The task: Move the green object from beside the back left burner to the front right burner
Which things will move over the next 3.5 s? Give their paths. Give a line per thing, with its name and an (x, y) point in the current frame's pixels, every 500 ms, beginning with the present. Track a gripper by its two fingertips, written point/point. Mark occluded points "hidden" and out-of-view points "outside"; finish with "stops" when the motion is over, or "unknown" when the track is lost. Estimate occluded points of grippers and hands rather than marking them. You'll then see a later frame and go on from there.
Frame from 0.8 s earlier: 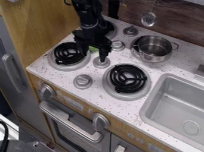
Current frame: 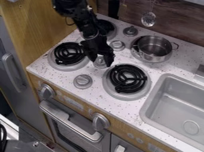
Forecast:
green toy vegetable: hidden (96, 45) (96, 45) (98, 46) (101, 50) (108, 57) (114, 65) (119, 72)
black robot gripper: (93, 62)/(108, 67) (90, 41)/(108, 45) (91, 39)/(106, 45) (93, 46)/(106, 51) (96, 53)/(109, 57) (102, 60)/(116, 65) (108, 67)/(122, 72) (113, 72)/(127, 78)

